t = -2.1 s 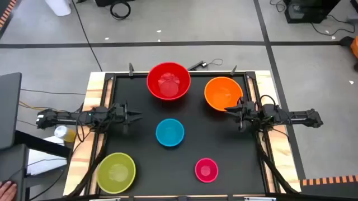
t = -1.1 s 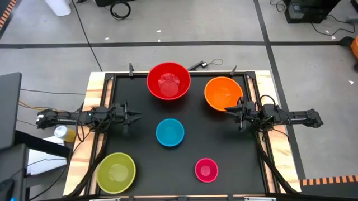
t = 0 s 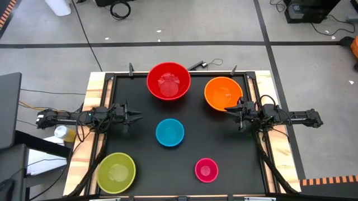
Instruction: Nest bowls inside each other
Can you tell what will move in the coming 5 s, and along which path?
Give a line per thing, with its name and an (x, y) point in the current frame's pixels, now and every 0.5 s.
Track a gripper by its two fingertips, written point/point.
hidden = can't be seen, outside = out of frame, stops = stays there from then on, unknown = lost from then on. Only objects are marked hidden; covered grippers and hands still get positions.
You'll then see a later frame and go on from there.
right gripper: (224, 108)/(224, 112) (224, 108)/(224, 112) (225, 107)/(225, 111) (229, 99)/(227, 103) (230, 95)/(228, 98) (229, 92)/(227, 95) (221, 94)/(217, 99) (213, 97)/(208, 103) (215, 102)/(210, 108) (216, 104)/(213, 109) (216, 103)/(214, 105)

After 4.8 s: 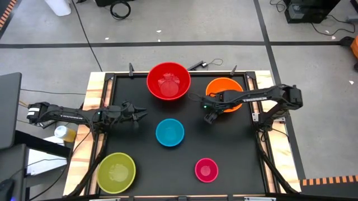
orange bowl: (224, 94) (223, 85) (183, 70) (172, 80) (171, 85) (172, 81) stops
green bowl: (116, 173) (116, 173) (116, 173) (116, 173) (116, 173) (116, 173) (116, 173) (116, 173) (116, 173) (133, 155) (149, 136)
left gripper: (147, 109)/(148, 114) (145, 106)/(147, 110) (146, 105)/(148, 110) (146, 104)/(147, 109) (146, 106)/(148, 111) (146, 108)/(148, 112) (143, 122)/(142, 126) (123, 155)/(117, 157) (128, 155)/(123, 160) (134, 136)/(133, 140) (141, 118)/(143, 120)
right gripper: (216, 106)/(214, 109) (215, 97)/(214, 99) (186, 83)/(185, 85) (179, 89)/(178, 91) (179, 92)/(178, 96) (181, 91)/(178, 97) (179, 92)/(175, 99) (173, 99)/(172, 106) (172, 106)/(172, 113) (172, 104)/(173, 115) (173, 103)/(174, 118)

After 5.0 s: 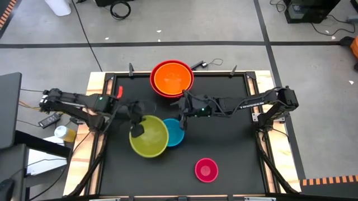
green bowl: (149, 136) (160, 125) (167, 113) (171, 107) (175, 88) (174, 83) stops
blue bowl: (170, 132) (170, 132) (170, 132) (170, 132) (170, 132) (170, 132) (170, 132) (170, 132) (170, 132) (170, 132) (171, 116)
left gripper: (141, 118)/(143, 120) (149, 114)/(150, 116) (155, 107)/(156, 109) (156, 101)/(159, 103) (152, 97)/(160, 99) (149, 97)/(157, 96) (148, 97)/(157, 94) (148, 102)/(156, 100) (145, 112)/(152, 113) (147, 116)/(154, 116) (148, 117)/(155, 116)
right gripper: (173, 103)/(174, 118) (174, 102)/(175, 115) (173, 101)/(178, 112) (180, 100)/(184, 104) (185, 86)/(187, 86) (184, 80)/(187, 81) (183, 77)/(188, 79) (180, 88)/(188, 91) (175, 118)/(182, 121) (177, 124)/(183, 123) (179, 112)/(184, 110)

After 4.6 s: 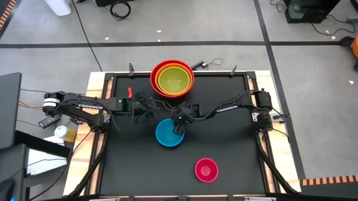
blue bowl: (170, 132) (172, 112) (173, 92) (175, 80) (177, 80) (177, 80) (172, 81) stops
small pink bowl: (206, 170) (206, 170) (206, 170) (206, 170) (206, 170) (206, 170) (206, 170) (206, 170) (206, 170) (206, 161) (205, 150)
left gripper: (147, 117)/(154, 116) (148, 117)/(155, 116) (149, 118)/(156, 117) (150, 118)/(156, 117) (151, 118)/(157, 117) (150, 118)/(157, 117) (150, 117)/(157, 116) (150, 116)/(157, 115) (151, 117)/(158, 115) (155, 113)/(158, 115) (160, 109)/(159, 113)
right gripper: (177, 126)/(183, 123) (180, 108)/(184, 106) (182, 90)/(186, 90) (184, 79)/(188, 80) (191, 84)/(194, 90) (188, 85)/(190, 92) (183, 85)/(187, 91) (198, 108)/(203, 114) (205, 145)/(211, 148) (207, 149)/(212, 151) (209, 144)/(214, 145)

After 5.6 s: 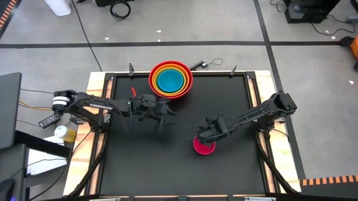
small pink bowl: (204, 143) (204, 143) (204, 143) (210, 150) (211, 151) (211, 151) (211, 152) (208, 150) (198, 129) (183, 94) (173, 83)
left gripper: (177, 114)/(173, 123) (187, 124)/(185, 133) (197, 128)/(195, 136) (199, 138)/(193, 144) (202, 140)/(195, 146) (205, 143)/(197, 148) (203, 144)/(196, 149) (198, 138)/(192, 143) (188, 122)/(184, 127) (173, 106)/(171, 111) (166, 99)/(165, 105)
right gripper: (209, 142)/(215, 142) (209, 143)/(217, 142) (214, 133)/(220, 140) (215, 136)/(222, 142) (218, 140)/(225, 146) (217, 143)/(225, 148) (215, 149)/(222, 152) (212, 150)/(216, 153) (203, 131)/(206, 133) (189, 98)/(191, 100) (178, 87)/(181, 89)

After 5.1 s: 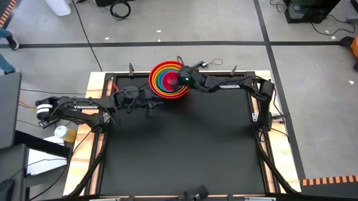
left gripper: (165, 99)/(164, 104) (159, 97)/(159, 103) (153, 96)/(154, 102) (147, 98)/(148, 103) (140, 102)/(140, 107) (139, 105)/(140, 108) (141, 107)/(141, 108) stops
right gripper: (176, 85)/(179, 88) (181, 90)/(183, 94) (186, 95)/(187, 101) (198, 100)/(197, 105) (215, 106)/(210, 108) (219, 109)/(216, 110) (221, 111)/(220, 112) stops

